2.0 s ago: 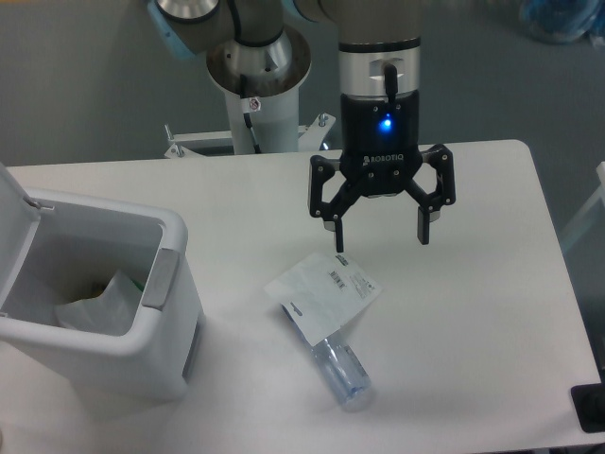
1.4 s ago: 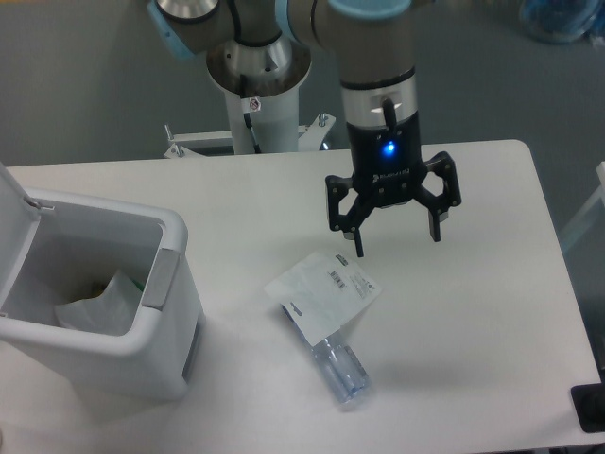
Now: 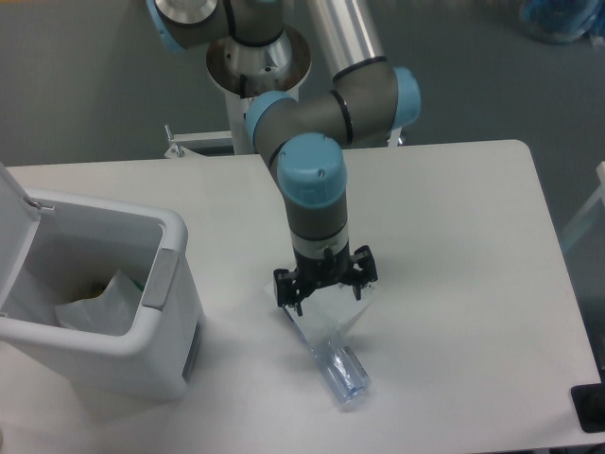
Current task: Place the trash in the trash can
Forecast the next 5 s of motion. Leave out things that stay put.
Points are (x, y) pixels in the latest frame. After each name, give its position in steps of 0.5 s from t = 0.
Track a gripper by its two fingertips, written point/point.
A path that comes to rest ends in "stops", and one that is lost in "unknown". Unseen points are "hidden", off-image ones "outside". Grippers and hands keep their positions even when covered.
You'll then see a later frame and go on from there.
white plastic packet: (323, 294) (323, 294) (323, 294) (331, 292) (338, 294) (343, 300) (337, 307) (333, 298) (230, 269) (101, 230) (75, 235)
gripper: (355, 296)/(302, 311) (335, 308)/(284, 321) (330, 308)/(280, 321) (335, 304)/(287, 318) (306, 311)/(306, 311) (317, 305)/(317, 305) (342, 302)/(342, 302) (349, 263)/(349, 263) (269, 204)/(269, 204) (104, 161)/(104, 161) (89, 190)/(89, 190)

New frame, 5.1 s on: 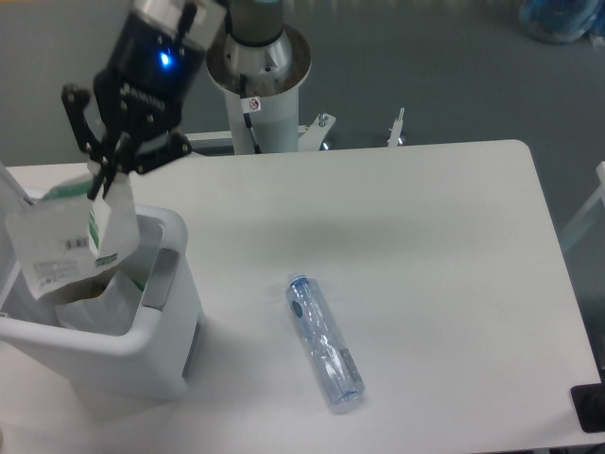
white plastic packet: (74, 236) (78, 277) (95, 297) (110, 306) stops
gripper: (93, 197)/(93, 197) (103, 257)/(103, 257) (136, 275)/(83, 259) (240, 254)/(163, 249) (388, 303)/(330, 320) (413, 342)/(362, 364) (419, 351)/(370, 375) (396, 370)/(345, 392) (376, 380)/(325, 397) stops

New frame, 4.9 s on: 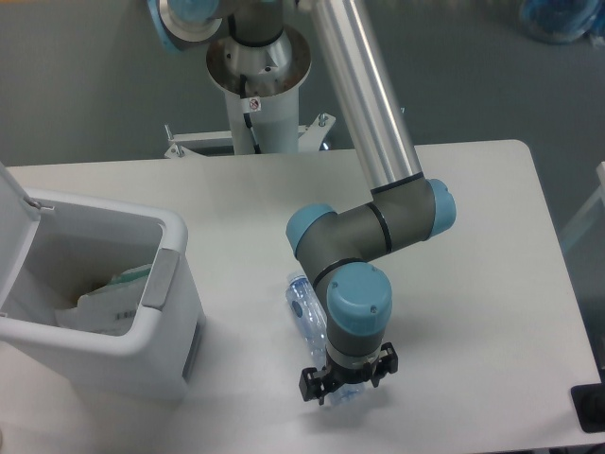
clear plastic bottle: (325, 343) (325, 343) (325, 343) (325, 343) (325, 343) (325, 343) (325, 343) (335, 340) (345, 336) (347, 321) (290, 284)
gripper: (373, 382)/(323, 399) (374, 384)/(325, 400) (368, 385)/(319, 401) (367, 385)/(321, 400) (365, 385)/(320, 399) (366, 384)/(327, 397) (365, 384)/(328, 396) (363, 385)/(329, 397) (376, 382)/(338, 395) (418, 376)/(364, 390) (362, 314)/(291, 318)

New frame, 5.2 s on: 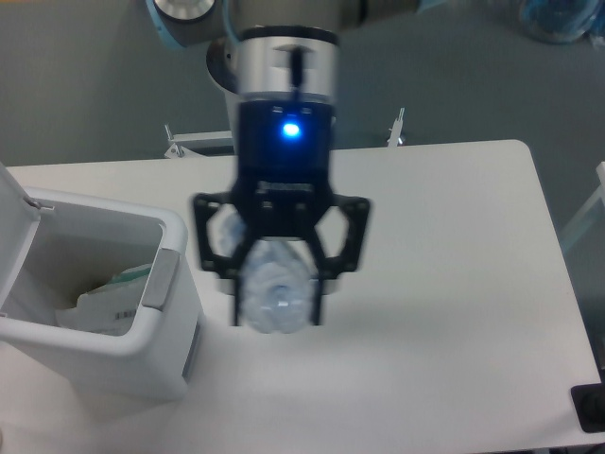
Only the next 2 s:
clear plastic bottle: (261, 270) (131, 273) (108, 287) (116, 304) (121, 315)
gripper: (309, 319)/(235, 319) (163, 333)/(88, 324) (104, 349)/(34, 337) (81, 345)/(12, 331) (100, 325)/(4, 305)

